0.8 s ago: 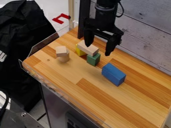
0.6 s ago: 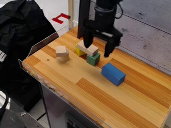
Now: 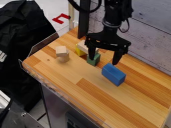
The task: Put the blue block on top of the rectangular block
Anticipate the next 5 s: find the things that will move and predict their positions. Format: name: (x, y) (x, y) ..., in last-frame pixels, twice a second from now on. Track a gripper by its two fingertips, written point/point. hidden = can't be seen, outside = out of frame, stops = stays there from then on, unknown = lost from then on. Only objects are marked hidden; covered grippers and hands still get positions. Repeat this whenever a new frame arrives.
blue block: (114, 75) (114, 75) (114, 75) (114, 75) (114, 75) (114, 75) (114, 75) (114, 75) (107, 58) (101, 47) (96, 42)
black robot gripper: (92, 60)/(114, 65) (100, 64)/(121, 66) (103, 68)/(123, 68) (107, 72)/(125, 70) (107, 75)/(124, 71) (104, 74)/(121, 70) (105, 77)/(121, 72) (108, 78)/(120, 74) (102, 61)/(113, 57) (96, 50)/(107, 46) (91, 45)/(101, 40)

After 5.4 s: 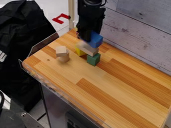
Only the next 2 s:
blue block: (92, 38) (90, 42) stops
black robot gripper: (88, 42)/(97, 36) (87, 46)/(96, 40) (87, 47)/(96, 41) (89, 40)/(100, 33) (93, 29)/(108, 20)

